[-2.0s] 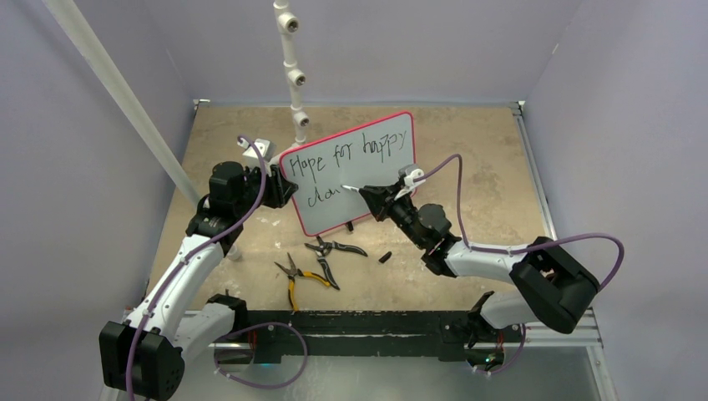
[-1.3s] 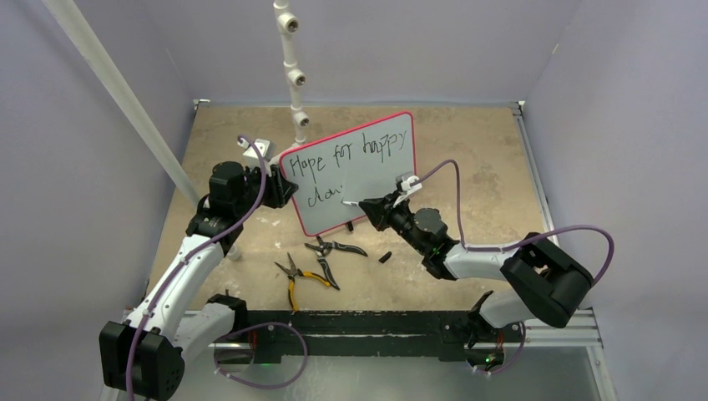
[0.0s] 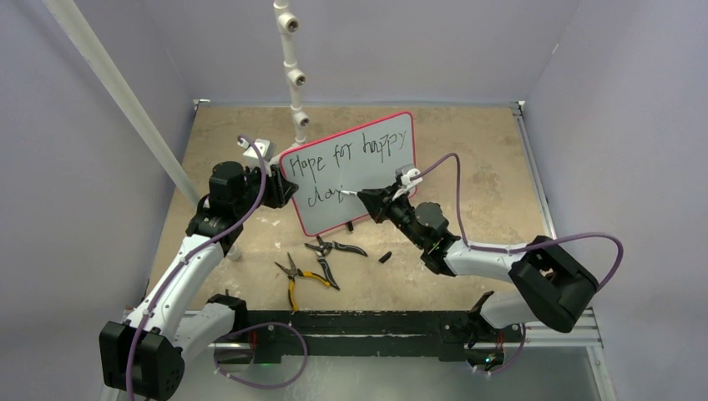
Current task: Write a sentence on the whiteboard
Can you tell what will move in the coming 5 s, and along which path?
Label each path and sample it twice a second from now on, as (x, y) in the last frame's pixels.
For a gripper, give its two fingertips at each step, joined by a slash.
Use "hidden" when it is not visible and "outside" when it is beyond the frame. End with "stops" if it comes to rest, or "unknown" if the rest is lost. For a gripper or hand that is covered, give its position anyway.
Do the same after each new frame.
white marker pen: (360, 194) (362, 189) (365, 183) (366, 184) (368, 191) (367, 192) (368, 191) (375, 191) (377, 191) hidden hidden
robot's left gripper: (291, 183)/(297, 185) (291, 183)/(297, 185) (291, 183)/(297, 185) (291, 183)/(297, 185) (291, 184)/(297, 186) (291, 184)/(297, 186) (291, 184)/(298, 186) (291, 184)/(298, 186) (291, 184)/(298, 186) (290, 183)/(298, 186) (278, 170)/(295, 178)
robot's right gripper: (360, 190)/(361, 190) (361, 186)/(363, 185) (368, 178)/(370, 178) (365, 180)/(367, 179) (369, 187)/(370, 186) (367, 189)/(368, 188) (368, 188)/(369, 188) (375, 188)/(377, 187) (376, 187)/(378, 187) (379, 186)/(380, 185) (383, 193)/(385, 192)

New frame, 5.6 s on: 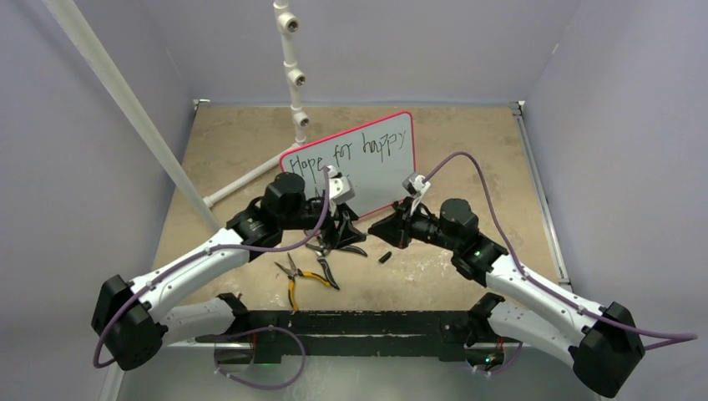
white marker pen: hidden hidden hidden (382, 216) (387, 221) (404, 212) (423, 213) (439, 215) (438, 215) (415, 232) (405, 236)
robot's left gripper: (360, 219)/(366, 236) (367, 245)/(369, 251) (370, 241)/(371, 243) (380, 236)/(380, 238) (384, 244)/(385, 245) (365, 235)/(378, 244) (380, 260)/(390, 272) (383, 253)/(391, 262) (386, 254)/(387, 255) (364, 260)/(366, 262) (370, 263)/(371, 264)
robot's right gripper: (370, 228)/(371, 226) (369, 234)/(370, 233) (373, 226)/(378, 219) (378, 222)/(381, 217) (377, 219)/(377, 219) (406, 198)/(406, 198) (439, 202)/(440, 203) (443, 203)/(444, 203) (441, 203)/(441, 204) (415, 219)/(415, 220) (396, 227)/(396, 227)

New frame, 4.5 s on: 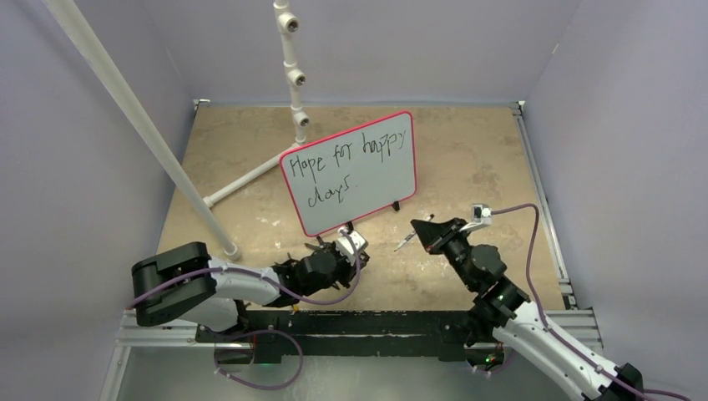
white marker pen: (414, 233) (404, 237) (398, 239) (398, 239) (398, 238) (398, 238) (397, 239) (397, 237) (399, 234) (397, 237) (396, 241)
robot's left gripper: (365, 260)/(366, 261) (370, 263)/(371, 264) (373, 263)/(374, 264) (375, 264)/(376, 266) (374, 263)/(375, 264) (374, 263)/(375, 264) (374, 263)/(375, 264) (378, 258)/(379, 259) (383, 250)/(385, 251) (381, 246)/(387, 253) (374, 255)/(387, 272)
robot's right gripper: (413, 221)/(414, 221) (396, 227)/(396, 227) (396, 226)/(396, 226) (397, 225)/(398, 225) (397, 225)/(397, 225) (397, 226)/(397, 226) (394, 227)/(394, 227) (394, 227)/(394, 227) (394, 224)/(395, 224) (391, 230)/(392, 230) (392, 231)/(392, 231)

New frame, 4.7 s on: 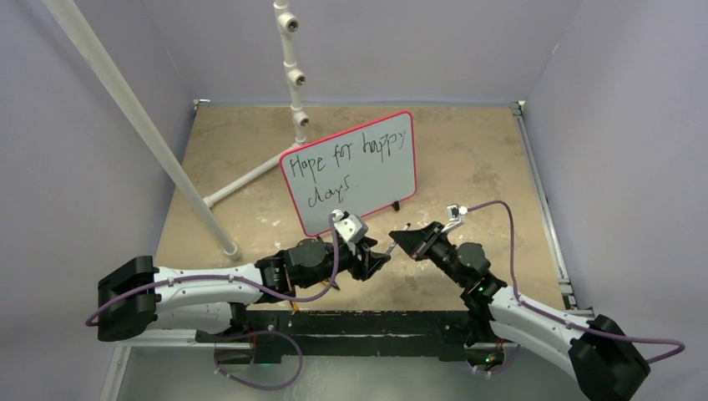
white marker pen: (396, 241) (396, 240) (395, 241) (394, 242) (392, 244) (390, 245) (387, 244) (385, 241) stops
black marker cap: (383, 260) (382, 261) (381, 263) (381, 263) (377, 264) (373, 263) (370, 262) (370, 258) stops
robot's left gripper: (380, 242)/(390, 255) (373, 258)/(387, 275) (380, 264)/(388, 273) (384, 267)/(386, 269) (379, 266)/(381, 268) (374, 266)/(376, 269) (373, 265)/(375, 267) (372, 261)/(374, 264) stops
robot's right gripper: (391, 232)/(391, 232) (392, 230)/(392, 230) (390, 232)/(390, 232) (388, 234)/(389, 234) (387, 238)/(387, 238) (383, 242)/(384, 241) (381, 241)/(381, 241) (379, 237)/(379, 237) (377, 235)/(377, 235) stops

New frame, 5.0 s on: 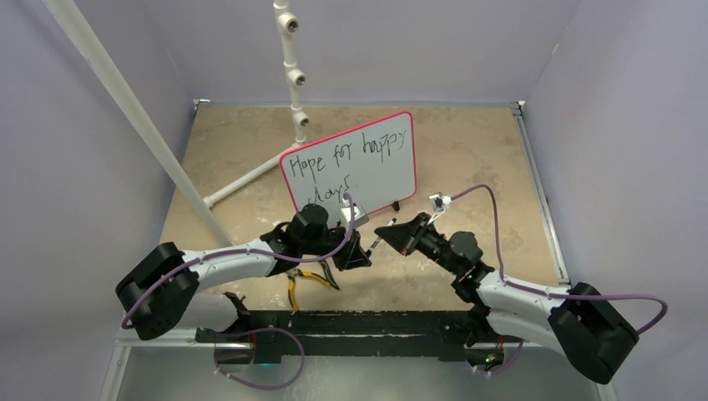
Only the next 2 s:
white marker pen: (382, 237) (377, 238) (381, 244) (395, 249) (409, 246)
black marker cap: (367, 255) (365, 256) (366, 262) (384, 268) (402, 265)
robot's left gripper: (371, 256)/(372, 259) (370, 258)/(371, 260) (371, 217)/(377, 228) (341, 177)/(361, 191) (302, 142)/(330, 151)
robot's right gripper: (373, 234)/(374, 234) (369, 237)/(370, 236) (377, 235)/(378, 235) (404, 235)/(412, 239) (423, 193)/(448, 203)

